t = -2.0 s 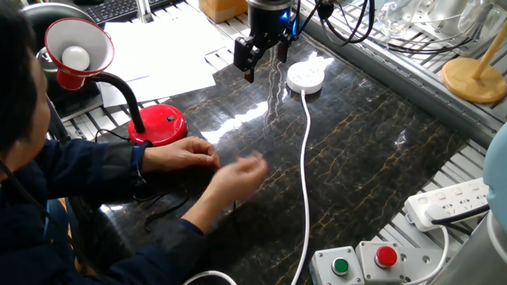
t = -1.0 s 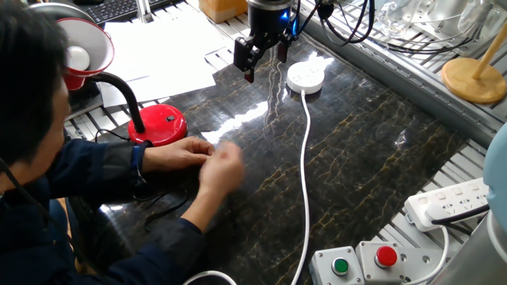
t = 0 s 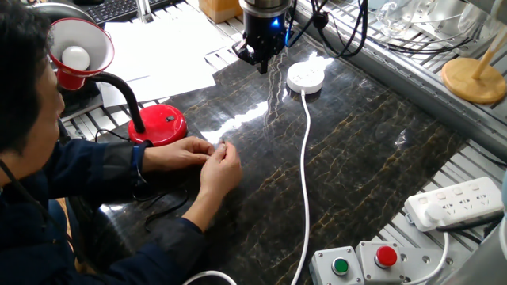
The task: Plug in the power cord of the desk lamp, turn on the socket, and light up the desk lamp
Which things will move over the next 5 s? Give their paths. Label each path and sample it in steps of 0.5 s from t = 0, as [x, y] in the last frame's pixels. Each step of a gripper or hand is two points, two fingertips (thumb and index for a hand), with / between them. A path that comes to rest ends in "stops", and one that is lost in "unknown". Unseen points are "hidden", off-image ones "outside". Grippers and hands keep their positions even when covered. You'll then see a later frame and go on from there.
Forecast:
black power plug: [219, 146] hidden hidden hidden hidden [210, 127] [211, 125] [211, 130] [216, 120] [226, 102] [237, 99]
hand on the left: [210, 158]/[215, 151] [214, 162]/[218, 161] [213, 161]/[218, 163] [213, 159]/[216, 154] [212, 149]/[215, 144] [210, 135]/[214, 123] [207, 126]/[219, 122] [206, 123]/[216, 125] [210, 133]/[219, 124] [212, 151]/[216, 143] [214, 157]/[218, 151]
hand on the right: [221, 146]/[227, 142] [251, 155]/[257, 149] [258, 161]/[265, 156] [241, 127]/[251, 123] [226, 126]/[232, 123] [215, 127]/[220, 124] [214, 132]/[219, 131] [210, 137]/[215, 134] [227, 128]/[234, 124] [226, 114]/[231, 110] [235, 108]/[240, 104]
gripper: [263, 70]/[263, 70] [262, 69]/[263, 69] [258, 68]/[262, 67] [236, 68]/[259, 57] [214, 76]/[237, 65] [204, 82]/[224, 72] [203, 85]/[222, 75] [197, 86]/[213, 77] [196, 86]/[211, 78] [204, 83]/[218, 75] [203, 80]/[218, 73]

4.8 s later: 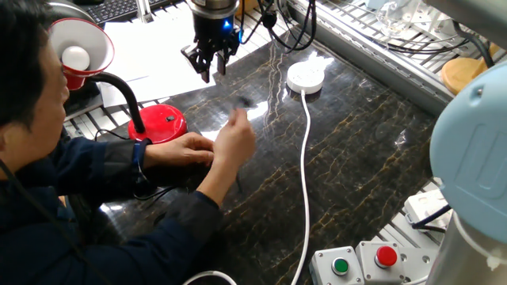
black power plug: [242, 103] [228, 92] [224, 85] [225, 82] [227, 81] [225, 81] [224, 81] [224, 80] [226, 77] [244, 54] [267, 29]
round white power socket: [305, 78] [305, 78] [305, 78] [305, 78] [305, 78] [305, 78] [305, 78] [305, 78] [305, 78] [305, 78] [299, 90]
hand on the right: [235, 113]/[241, 109] [234, 101]/[239, 96] [234, 91]/[240, 87] [236, 84]/[242, 80] [238, 83]/[245, 80] [237, 81]/[244, 78] [235, 79]/[242, 76] [235, 79]/[243, 76] [237, 79]/[245, 77] [270, 130]/[278, 125] [257, 172]/[266, 167]
gripper: [205, 80]/[221, 72] [204, 81]/[219, 75] [209, 84]/[224, 77] [216, 85]/[229, 80] [218, 85]/[230, 80] [218, 85]/[231, 80] [219, 85]/[230, 81] [226, 83]/[226, 83] [227, 79]/[227, 79] [244, 56]/[245, 55] [267, 33]/[267, 33]

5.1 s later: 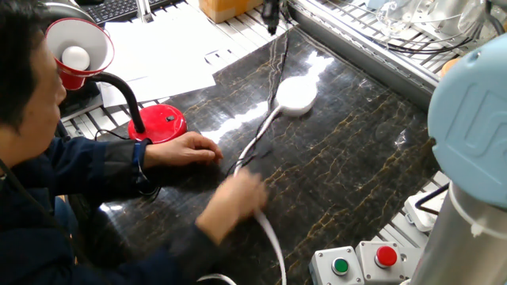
black power plug: [273, 24] [278, 26] [260, 44] [243, 41] [247, 42] [258, 44] [258, 45] [251, 40] [252, 28] [254, 21] [257, 24]
round white power socket: [296, 96] [282, 108] [282, 93] [258, 90] [254, 93] [255, 97] [255, 97] [257, 86] [259, 82] [262, 80] [263, 81]
hand on the right: [238, 174]/[249, 170] [263, 184]/[271, 183] [242, 150]/[257, 152] [248, 156]/[263, 157] [257, 162]/[270, 162] [267, 168]/[277, 168] [263, 169]/[273, 169] [259, 153]/[268, 153] [260, 146]/[269, 146] stops
gripper: [274, 26]/[274, 26] [276, 31]/[276, 31] [254, 51]/[254, 51] [238, 46]/[238, 45] [252, 36]/[252, 36] [258, 45]/[258, 44] [256, 48]/[256, 48] [249, 42]/[249, 42] [251, 29]/[251, 29] [253, 22]/[254, 21] [256, 25]/[256, 24]

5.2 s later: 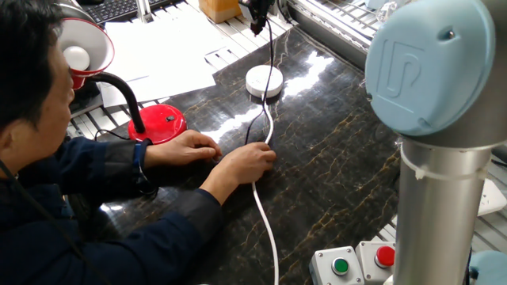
black power plug: [257, 26] [257, 30] [258, 34] [259, 38] [258, 48] [256, 57] [256, 60] stops
gripper: [256, 28]/[256, 28] [251, 34]/[251, 34] [257, 37]/[258, 37] [259, 41]/[259, 41] [257, 50]/[257, 50] [256, 59]/[256, 59] [256, 62]/[256, 62] stops

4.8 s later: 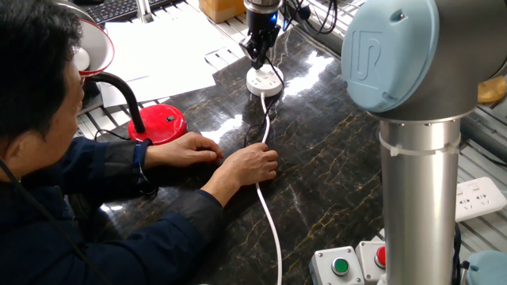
gripper: [258, 64]/[258, 64] [258, 65]/[259, 65] [255, 68]/[261, 64] [251, 58]/[266, 46] [245, 52]/[246, 50] [245, 58]/[245, 58] [266, 67]/[266, 67] [271, 66]/[271, 66] [270, 68]/[270, 67] [273, 70]/[273, 70] [275, 73]/[275, 73]

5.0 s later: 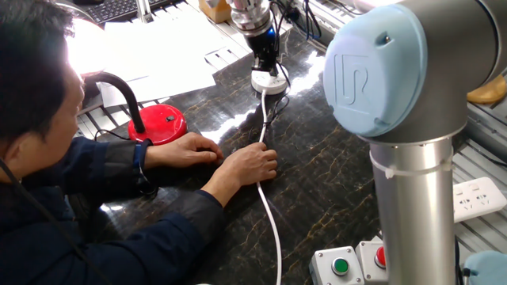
hand on the left: [216, 157]/[223, 158] [214, 157]/[221, 154] [211, 157]/[219, 150] [214, 165]/[224, 162] [214, 167]/[224, 165] [214, 167]/[223, 165] [189, 181]/[189, 169] [126, 183]/[124, 173] [113, 182]/[109, 173] stops
hand on the right: [258, 146]/[266, 146] [251, 138]/[261, 136] [243, 131]/[256, 126] [180, 120]/[195, 115] [169, 127]/[186, 123] [177, 145]/[197, 139] [168, 196]/[179, 193] [166, 208]/[175, 206] stops
gripper: [275, 74]/[275, 73] [267, 76]/[267, 76] [263, 68]/[263, 68] [226, 65]/[227, 64] [203, 66]/[203, 66] [198, 67]/[198, 67] [178, 76]/[178, 76] [166, 93]/[166, 93] [164, 106]/[164, 106] [166, 114]/[167, 114] [168, 116]/[169, 116]

